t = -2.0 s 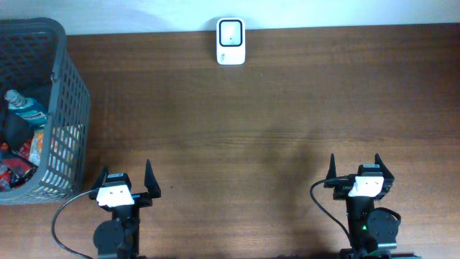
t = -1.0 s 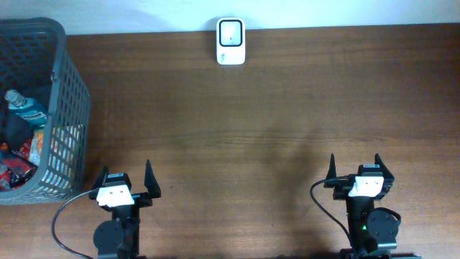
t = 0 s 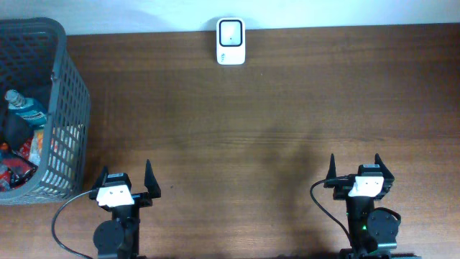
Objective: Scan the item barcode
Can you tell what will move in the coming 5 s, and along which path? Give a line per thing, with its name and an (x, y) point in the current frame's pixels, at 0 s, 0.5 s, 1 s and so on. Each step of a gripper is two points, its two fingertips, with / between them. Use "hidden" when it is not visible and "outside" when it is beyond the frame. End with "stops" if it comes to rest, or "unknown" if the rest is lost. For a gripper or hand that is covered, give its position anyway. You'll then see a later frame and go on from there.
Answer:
robot's left gripper: (107, 167)/(146, 162) (107, 167)/(146, 162) (130, 158)/(176, 178) (109, 148)/(165, 173) (109, 116)/(162, 145) (104, 90)/(150, 98) outside/(31, 54) outside outside/(25, 132) (2, 175)/(29, 148) (4, 168)/(23, 150)

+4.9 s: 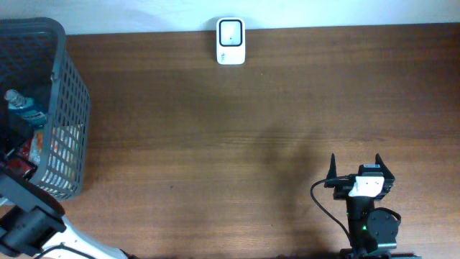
black and red snack packet: (14, 161) (17, 160) (12, 154) (1, 137) (10, 78) (145, 42) (190, 67) (232, 91) stops
robot's left gripper: (4, 167)/(23, 149) (18, 166)/(25, 160) (9, 162)/(17, 155) outside outside (136, 24)/(144, 20) (219, 64)/(227, 63) (227, 80)/(244, 81) (217, 73)/(241, 74) (91, 37)/(133, 25) outside/(5, 76)

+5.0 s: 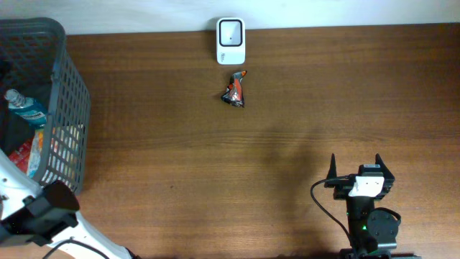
small orange tissue pack: (41, 141) (41, 141) (41, 141) (41, 142) (41, 142) (41, 142) hidden hidden hidden (222, 45) (289, 63)
blue mouthwash bottle: (29, 111) (29, 111) (36, 105) (42, 103) stops
robot's left gripper: outside/(4, 71) (18, 143)/(40, 123) (37, 136)/(49, 127) (45, 131)/(57, 123) (24, 119)/(45, 105) (30, 137)/(59, 117) (53, 148)/(59, 145) (28, 110)/(28, 109) (78, 21)/(79, 21) (235, 56)/(236, 56) (278, 85)/(279, 85)

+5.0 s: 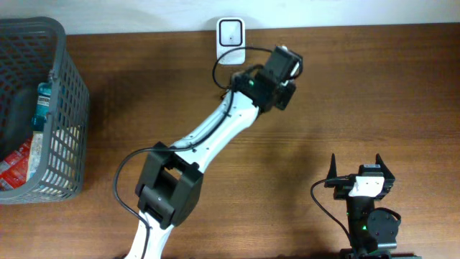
small orange tissue pack: (289, 63) (266, 111) stops
large pale yellow bag: (53, 154) (53, 154) (53, 154) (53, 154) (53, 154) (53, 154) (53, 153) (51, 150) (17, 116) (7, 90) (55, 54)
blue mouthwash bottle: (45, 103) (45, 103) (45, 103) hidden (45, 103) (45, 103) (45, 103) (45, 103) (42, 113) stops
robot's left gripper: (278, 85)/(279, 85) (259, 94)/(273, 101) (241, 75)/(267, 87) (44, 60)/(88, 50) outside/(13, 94) (39, 158)/(65, 140) (53, 163)/(72, 151) (62, 157)/(62, 157) (9, 112)/(9, 112) outside (37, 33)/(37, 33)

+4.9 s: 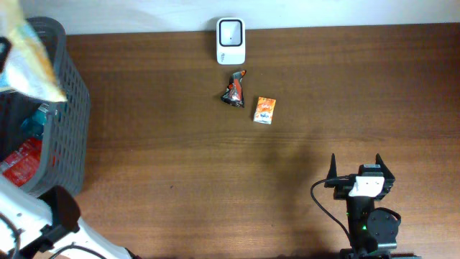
large pale yellow bag: (27, 56) (168, 47) (218, 99) (268, 150) stops
robot's left gripper: (14, 39)/(14, 39) (168, 36)/(168, 36) (269, 86)/(269, 86) (272, 116)/(284, 122) (238, 91)/(266, 102) (34, 72)/(77, 53) outside/(4, 111) outside/(19, 140) (8, 180)/(30, 155) (26, 169)/(28, 166) (26, 165)/(26, 165)

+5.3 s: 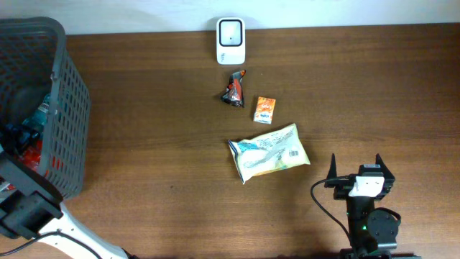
red snack bag: (28, 165) (28, 165) (22, 148) (16, 132) (94, 77) (178, 78) (223, 111) (247, 129) stops
robot's left gripper: (11, 176)/(35, 148) (18, 178)/(29, 147) (24, 166)/(24, 166) (3, 127)/(3, 126) (54, 52)/(55, 51) (215, 71)/(216, 71) (248, 117)/(254, 118) (224, 85)/(257, 91) (48, 22)/(94, 8) outside (21, 106)/(53, 99)

